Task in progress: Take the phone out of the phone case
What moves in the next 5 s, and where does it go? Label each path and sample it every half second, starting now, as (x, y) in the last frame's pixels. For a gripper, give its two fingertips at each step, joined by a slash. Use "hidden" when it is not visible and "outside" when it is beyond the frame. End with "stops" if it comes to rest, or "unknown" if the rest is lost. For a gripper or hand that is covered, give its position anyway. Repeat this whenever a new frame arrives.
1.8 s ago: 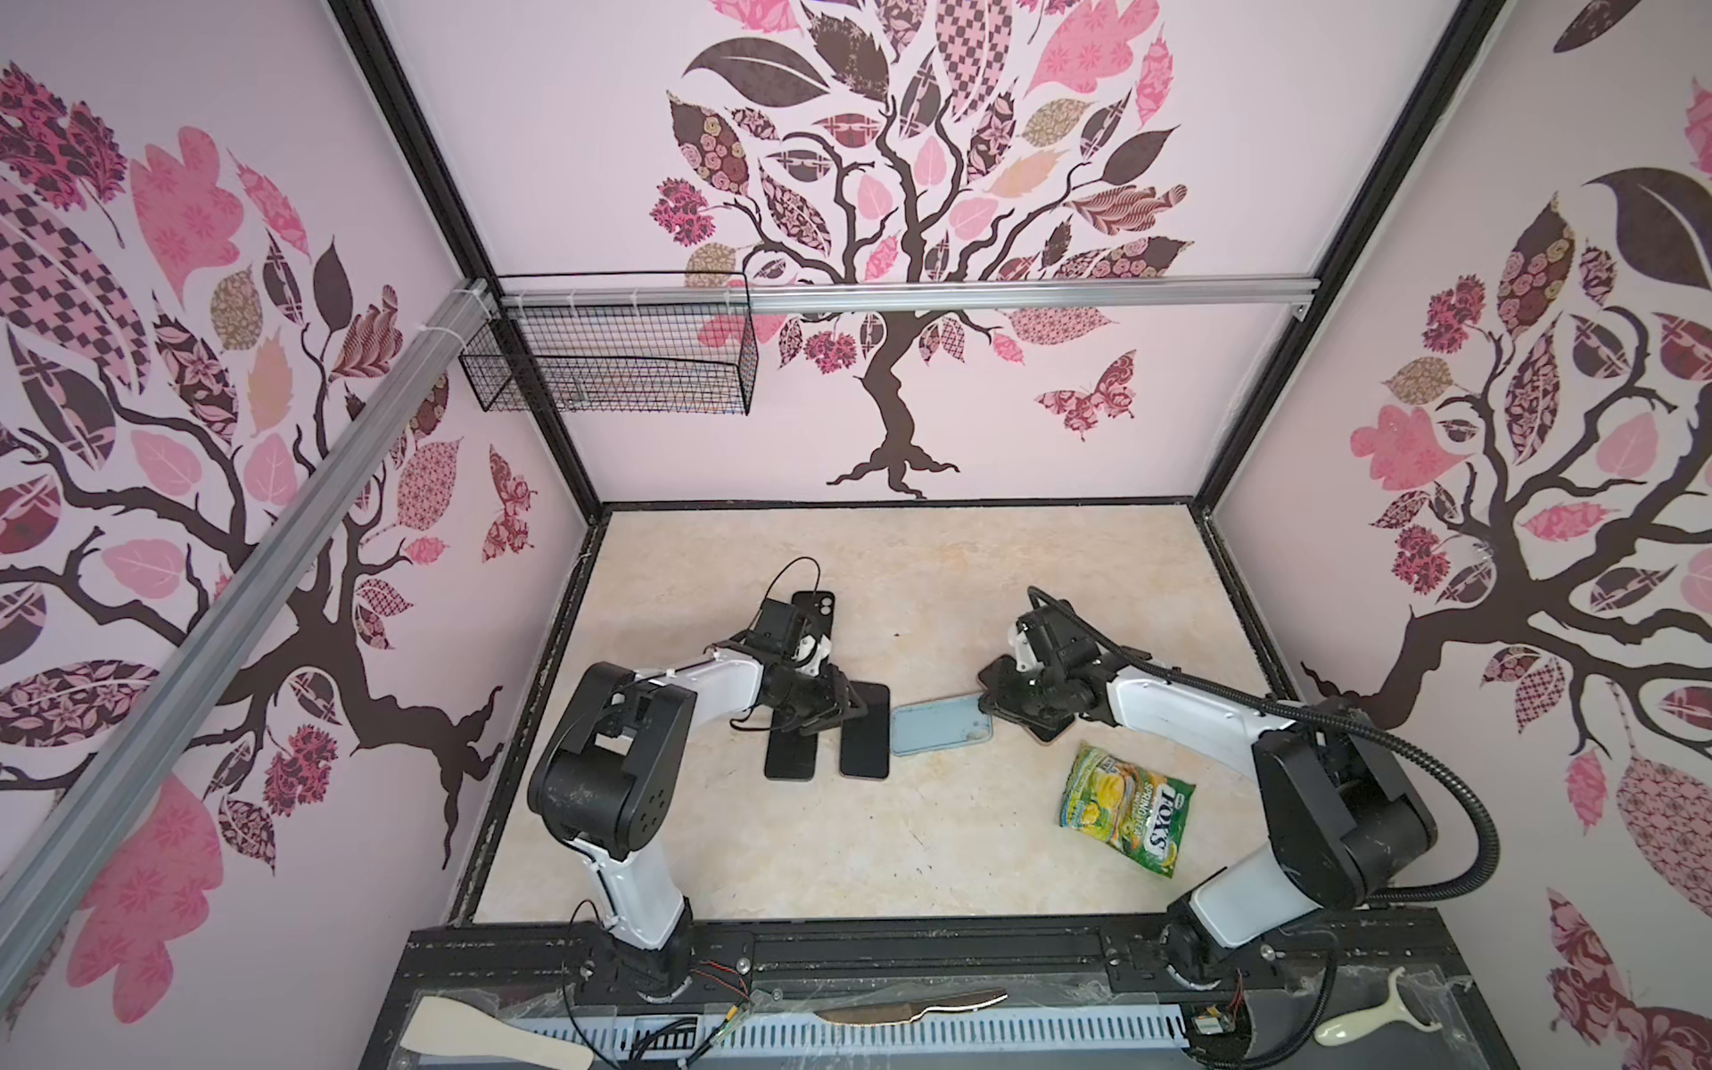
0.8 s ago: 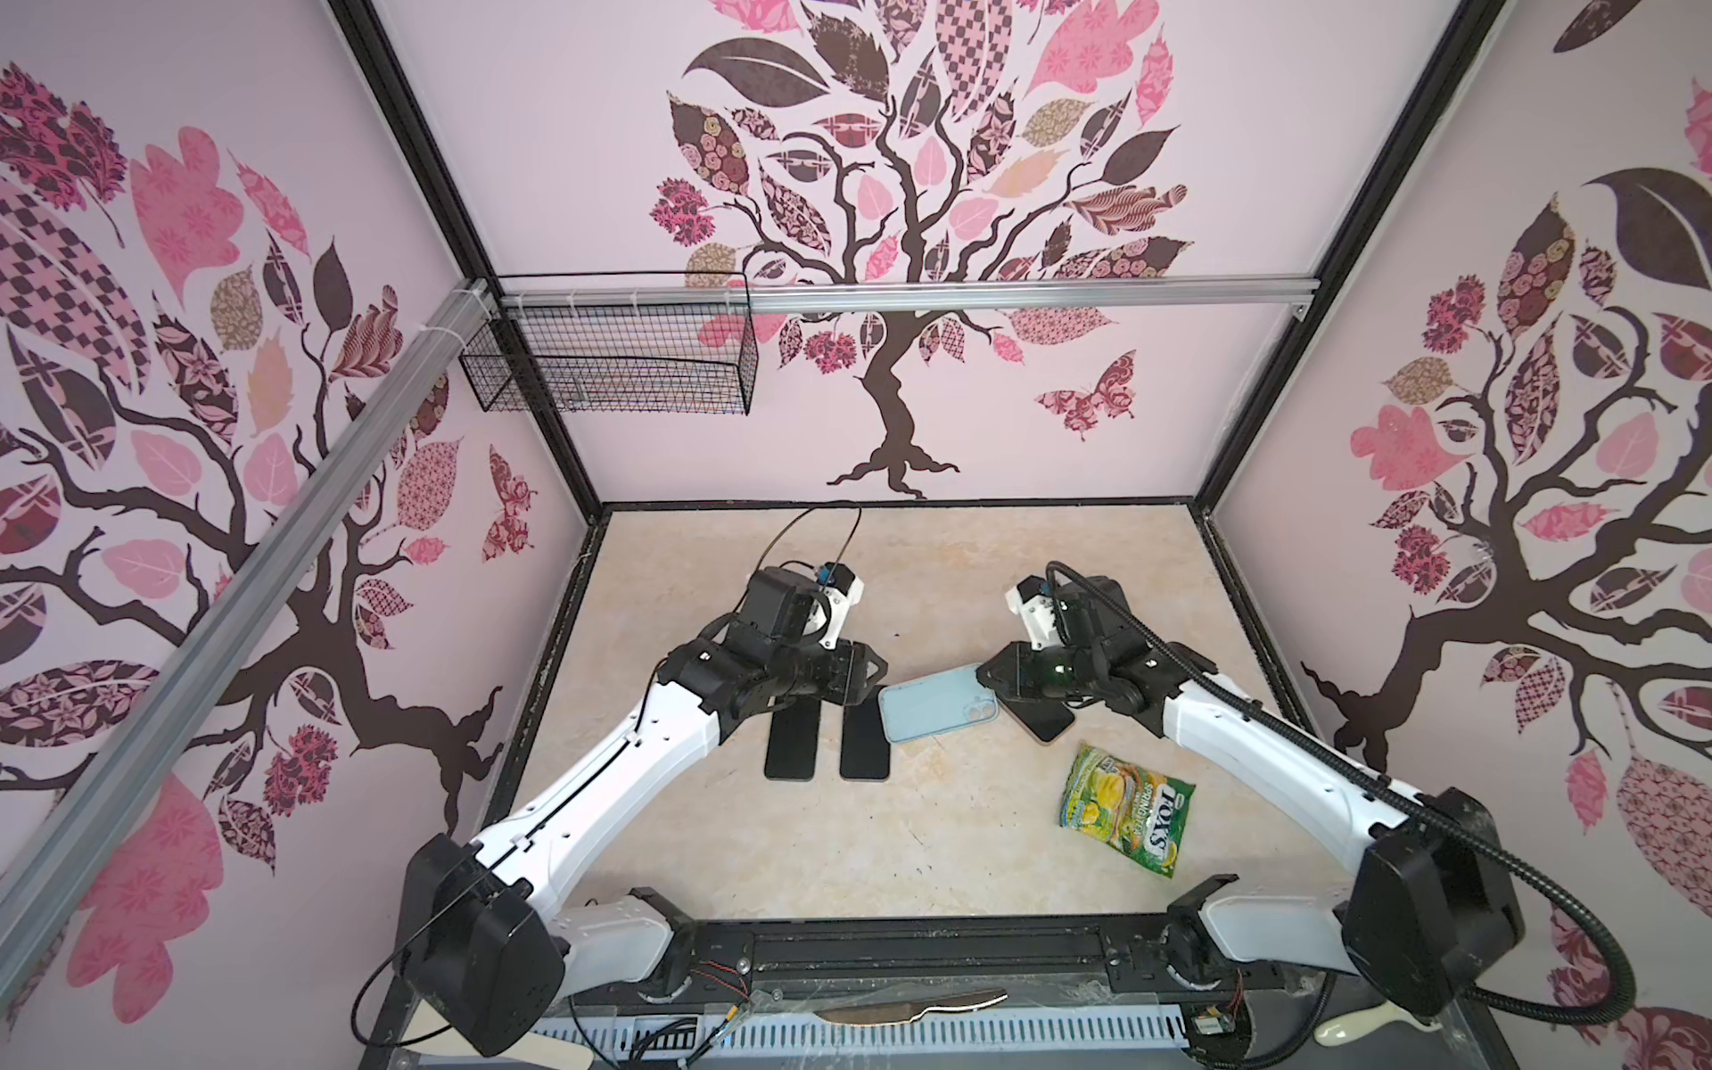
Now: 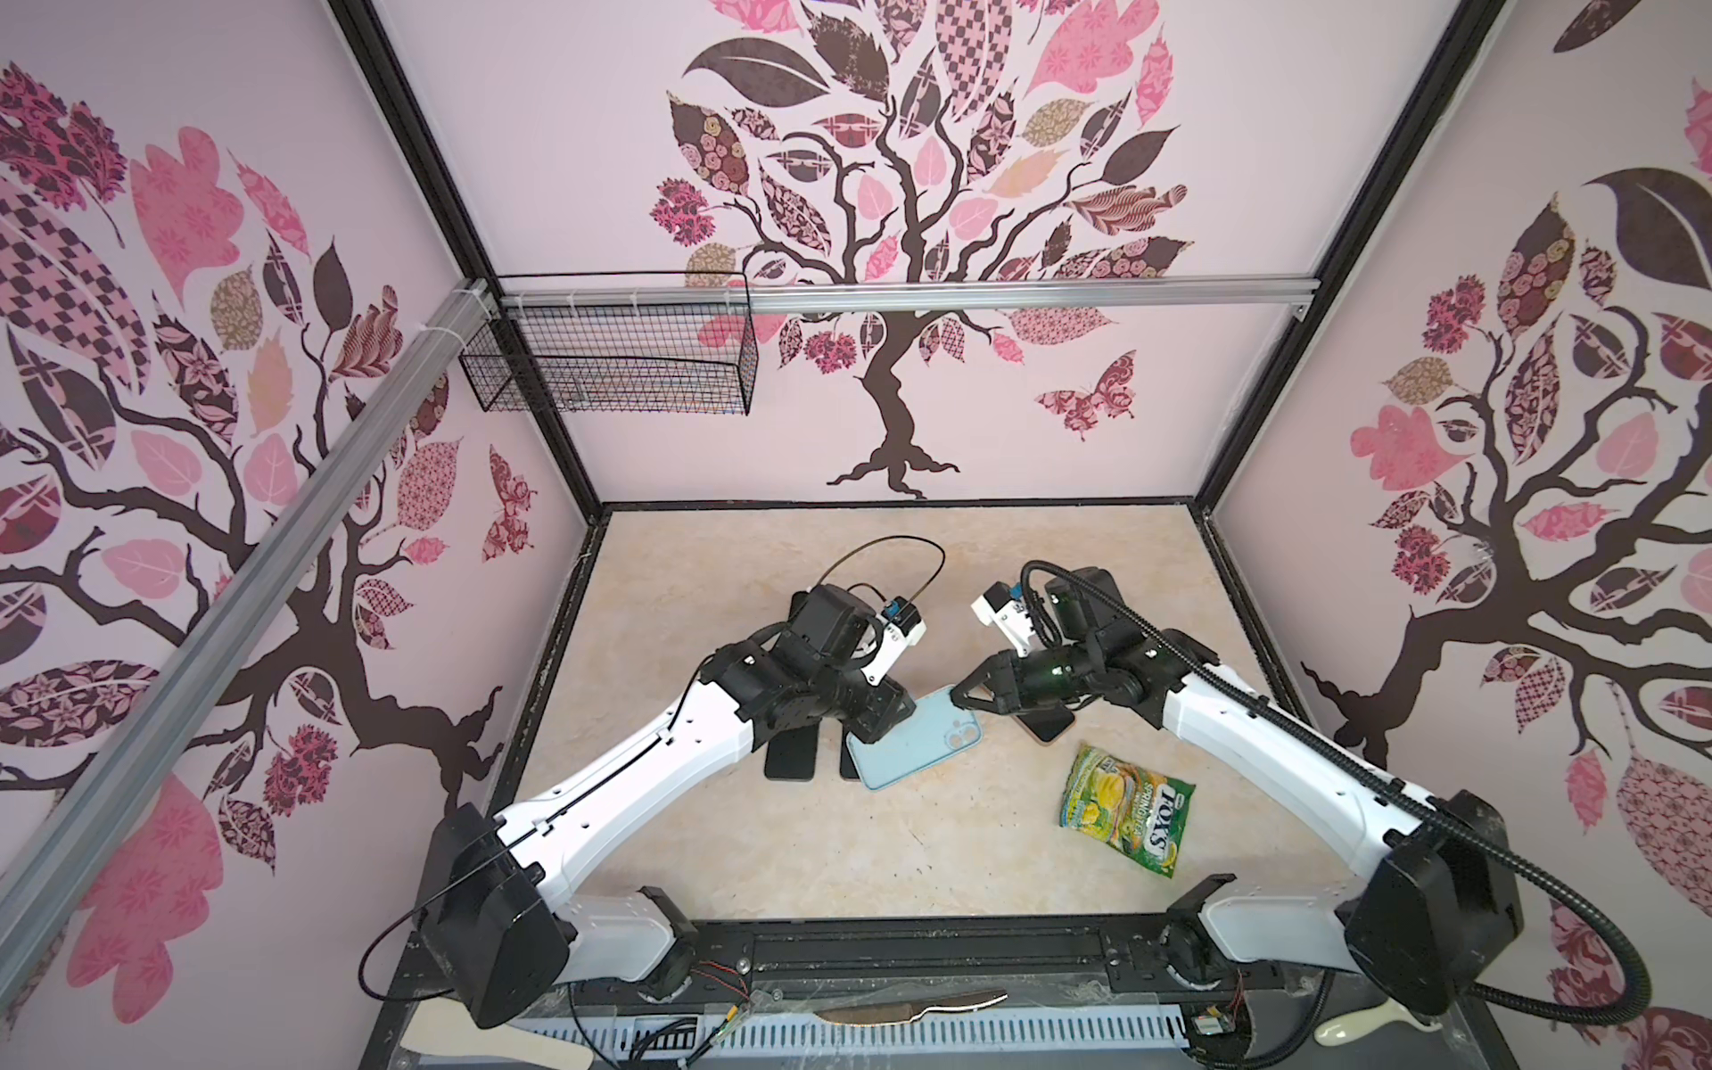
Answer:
light blue phone case: (915, 738) (915, 732) (903, 697) (885, 654) (880, 637) stops
robot's left gripper: (890, 692)/(911, 708) (902, 707)/(903, 708) (881, 675)/(882, 676) (849, 642)/(850, 643) (859, 628)/(859, 628) (849, 618)/(850, 618) (847, 620)/(847, 620) (844, 621)/(847, 621) (842, 602)/(858, 601) (782, 596)/(829, 588) (725, 630)/(789, 610)
robot's right gripper: (953, 696)/(957, 696) (954, 696)/(957, 696) (977, 647)/(1020, 646) (1014, 651)/(1071, 655) (991, 651)/(1045, 647) (981, 655)/(1032, 649) (979, 658)/(1029, 652) (978, 660)/(1028, 654) (984, 654)/(1038, 652) (988, 676)/(1047, 674) (990, 674)/(1049, 672)

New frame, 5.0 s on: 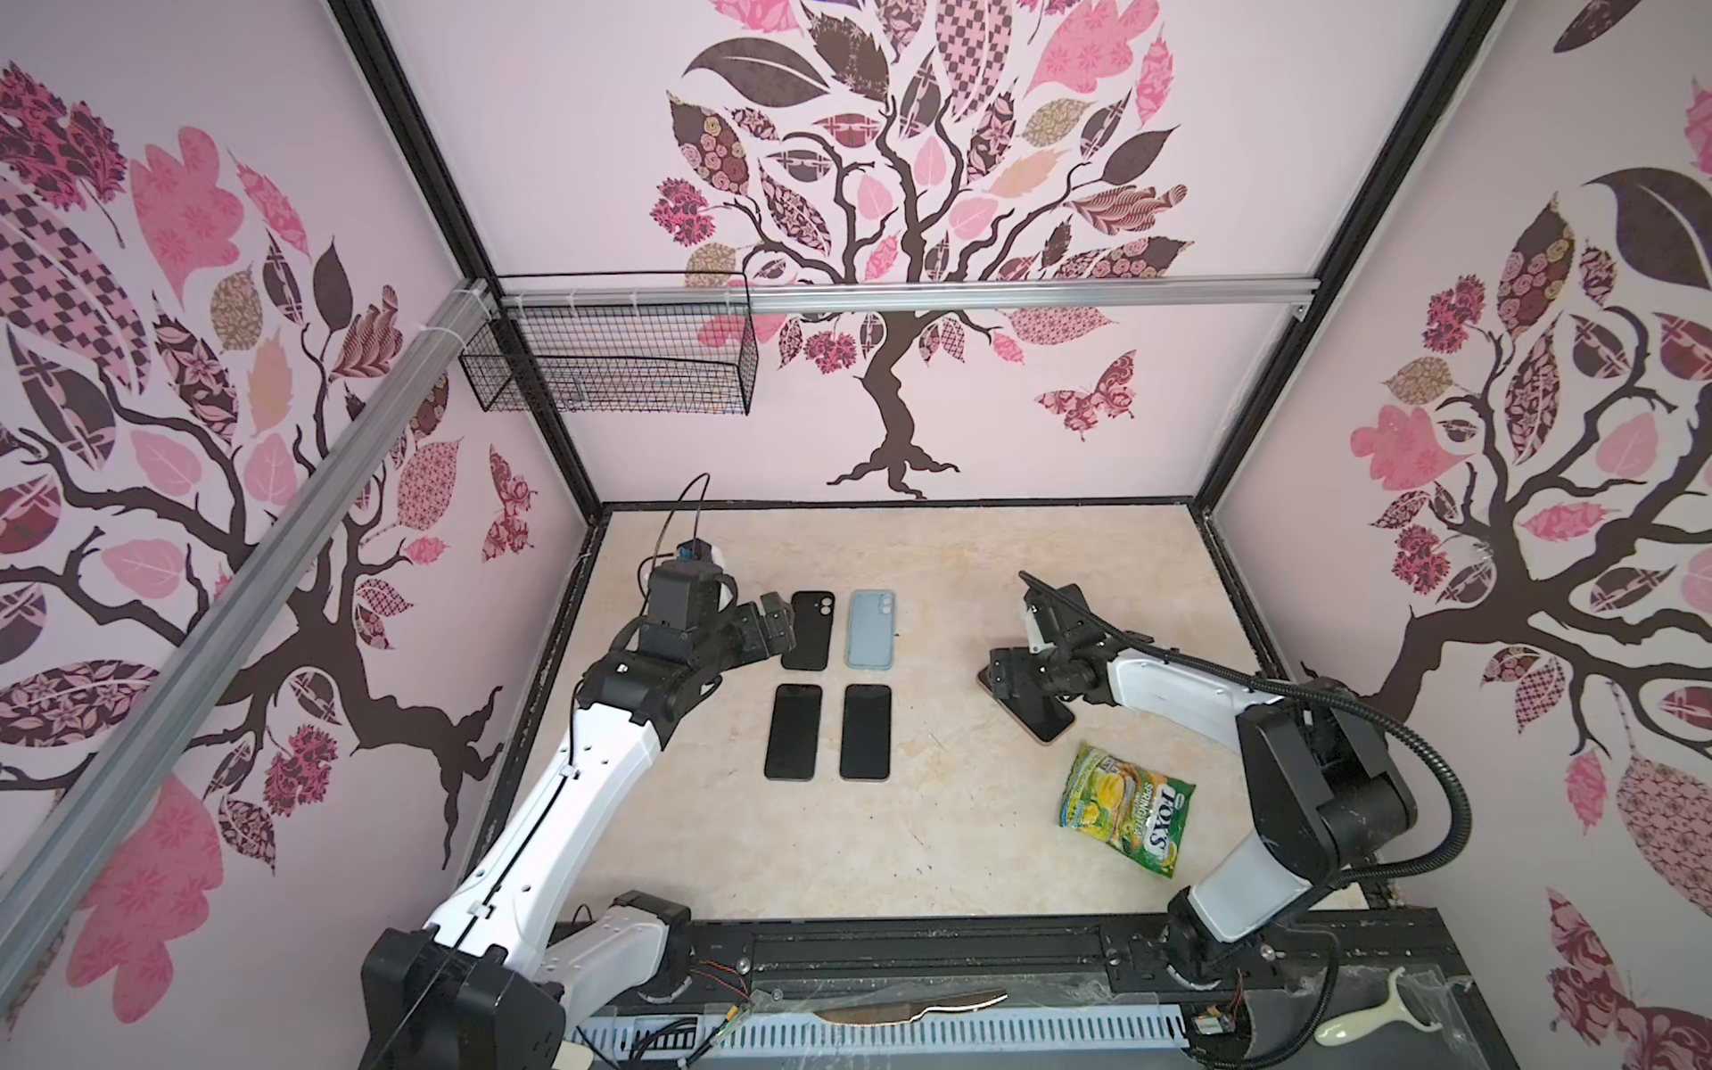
robot's left gripper: (725, 630)/(789, 610) (725, 647)/(788, 629) (743, 641)/(804, 629) (755, 643)/(813, 632) (758, 644)/(815, 632) (758, 648)/(815, 635) (756, 653)/(813, 640) (789, 681)/(852, 680) (847, 672)/(905, 678) (907, 697)/(958, 708) (929, 723)/(972, 731)
robot's right gripper: (990, 674)/(1049, 672) (998, 675)/(1055, 678) (1001, 677)/(1055, 683) (988, 696)/(1043, 699) (972, 710)/(1030, 701) (968, 699)/(1022, 686) (970, 697)/(1014, 687) (978, 708)/(1022, 699) (1003, 673)/(1044, 689) (1003, 667)/(1026, 703) (993, 668)/(1014, 704)

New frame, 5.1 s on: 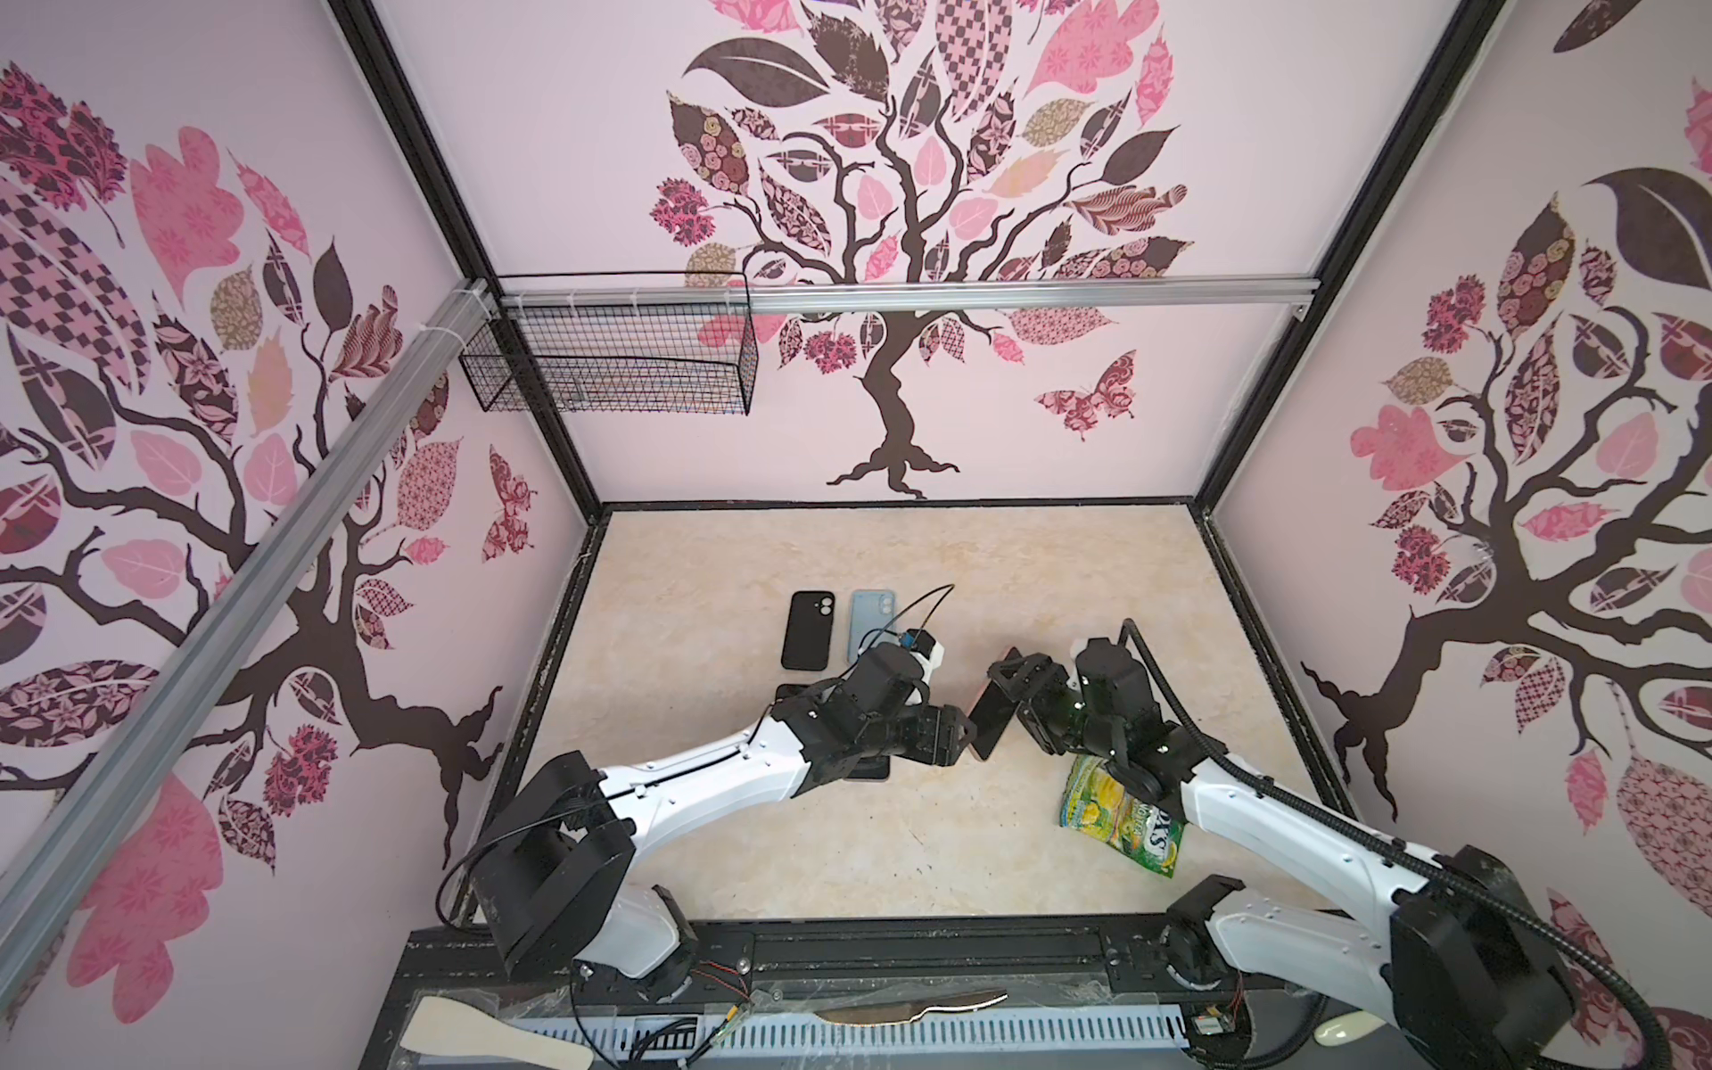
black phone in pink case: (995, 706) (992, 706) (990, 706) (990, 706) (936, 658) (912, 647) (904, 650) (926, 675) (933, 691) stops
robot's left gripper: (934, 722)/(973, 730) (952, 719)/(974, 723) (963, 719)/(974, 721) (967, 720)/(974, 722) (912, 678)/(919, 679) (882, 673)/(888, 677) (866, 676)/(870, 681) (883, 698)/(886, 705) (889, 708)/(891, 716) stops
robot's right gripper: (993, 668)/(1014, 704) (993, 668)/(1014, 704) (991, 668)/(1012, 704) (991, 668)/(1012, 704) (997, 633)/(1027, 663) (1001, 627)/(1052, 612) (978, 649)/(1008, 613) (986, 659)/(984, 621) (966, 669)/(959, 643) (955, 671)/(949, 651) (951, 668)/(947, 654)

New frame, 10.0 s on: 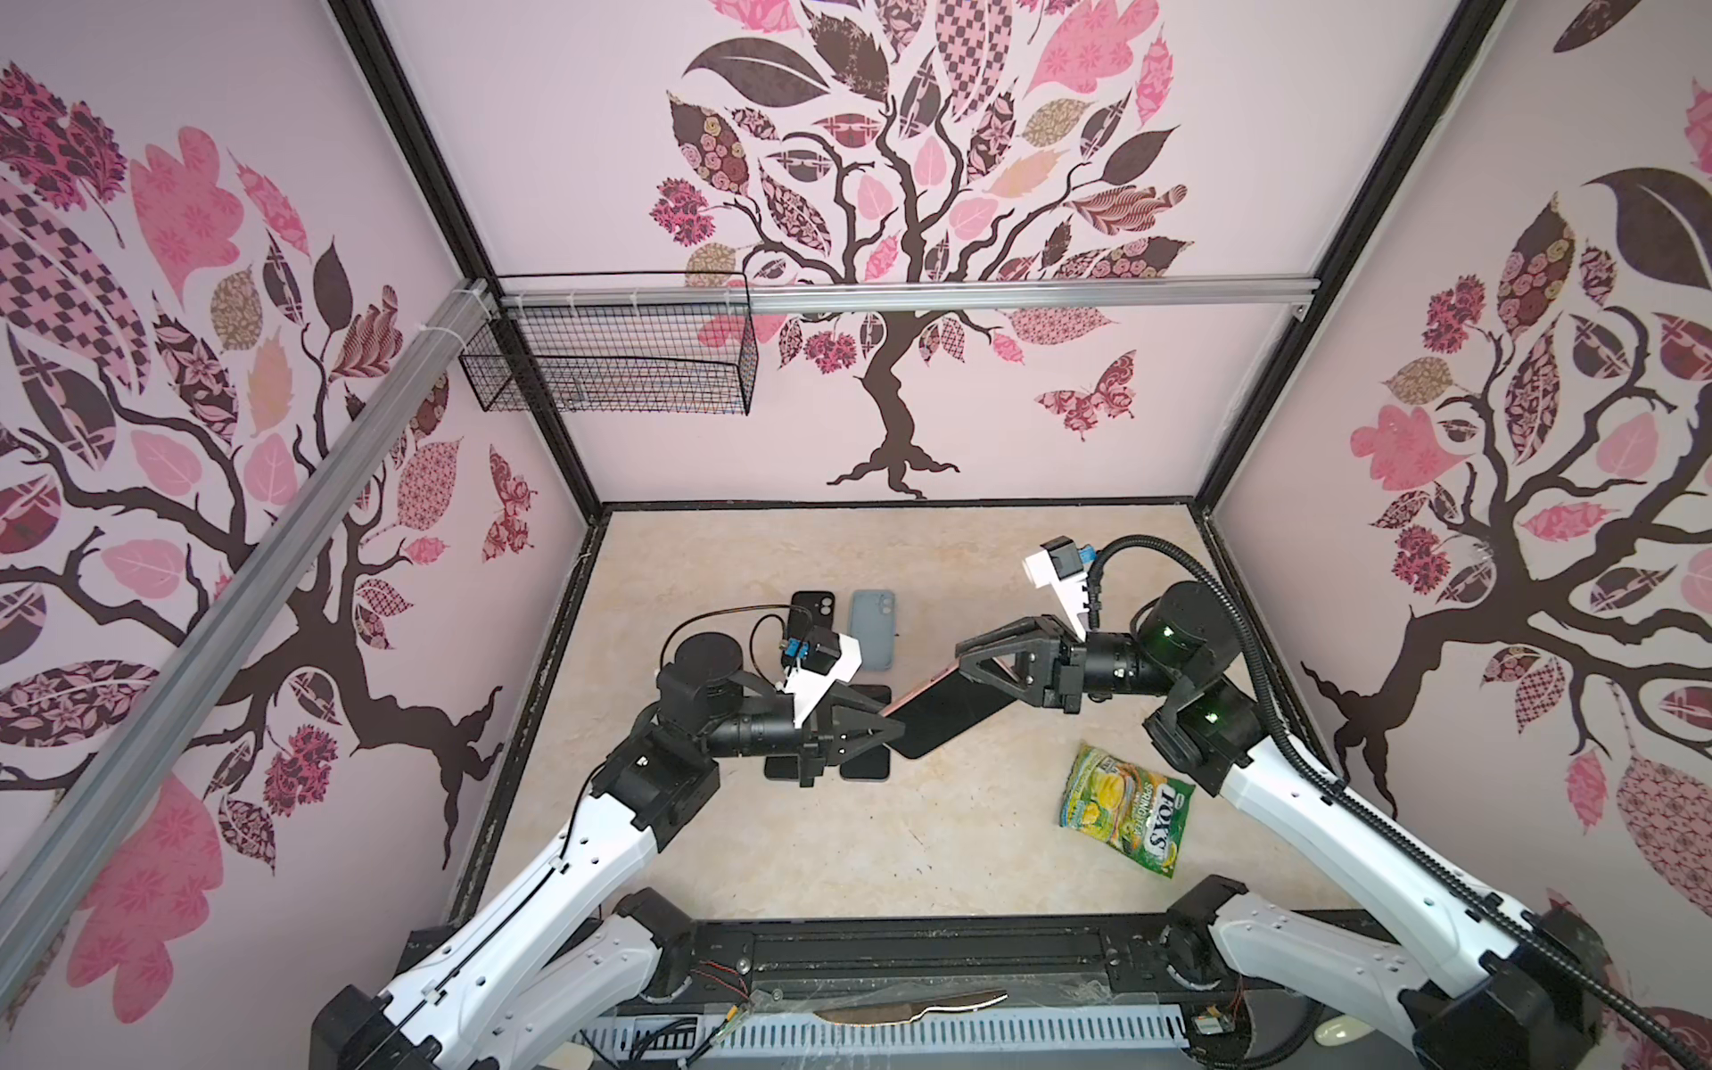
black phone in pink case: (947, 706) (944, 712) (940, 712) (936, 709) (912, 662) (913, 621) (922, 606) (930, 597) (939, 588) stops
robot's left gripper: (900, 717)/(901, 724) (895, 723)/(897, 730) (890, 718)/(893, 726) (884, 713)/(887, 722) (869, 679)/(873, 687) (874, 651)/(878, 656) (891, 627)/(894, 631) (899, 628)/(901, 633) (907, 631)/(909, 636) stops
robot's right gripper: (960, 662)/(956, 653) (953, 661)/(950, 655) (951, 666)/(948, 660) (948, 667)/(945, 660) (985, 640)/(985, 608) (988, 643)/(1003, 607) (978, 643)/(975, 620) (965, 651)/(953, 628) (951, 643)/(941, 625) (940, 646)/(935, 637) (938, 646)/(936, 641)

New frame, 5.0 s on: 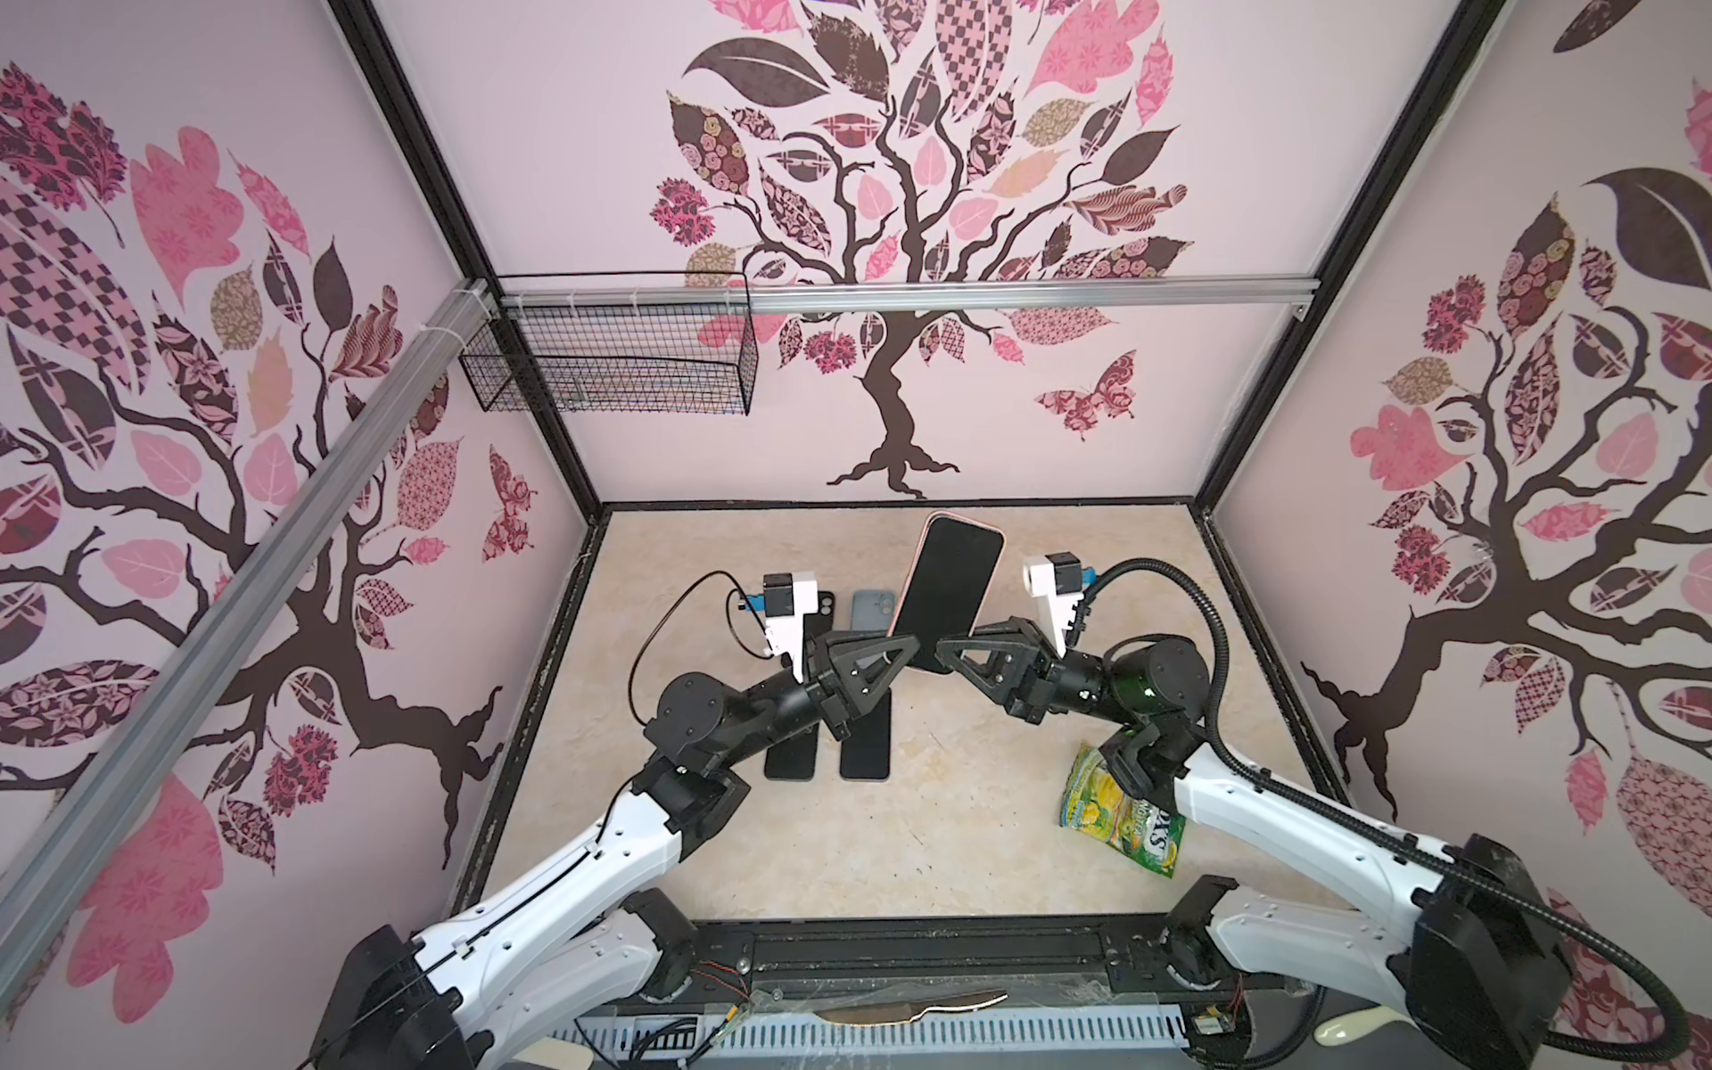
black phone in pink case: (944, 594) (947, 602) (956, 611) (964, 617) (968, 628) (977, 631) (976, 630) (974, 633) (971, 642) stops
robot's left gripper: (911, 635)/(913, 639) (915, 644)/(916, 649) (923, 653)/(924, 658) (929, 659)/(930, 664) (898, 619)/(922, 652) (871, 604)/(905, 650) (879, 591)/(913, 646) (890, 607)/(915, 664) (912, 620)/(927, 666) (931, 628)/(943, 671) (936, 626)/(948, 668)
robot's right gripper: (938, 646)/(936, 641) (939, 656)/(938, 650) (944, 669)/(943, 662) (949, 678)/(948, 671) (956, 683)/(957, 676) (972, 681)/(974, 673) (978, 660)/(981, 652) (969, 685)/(972, 677) stops

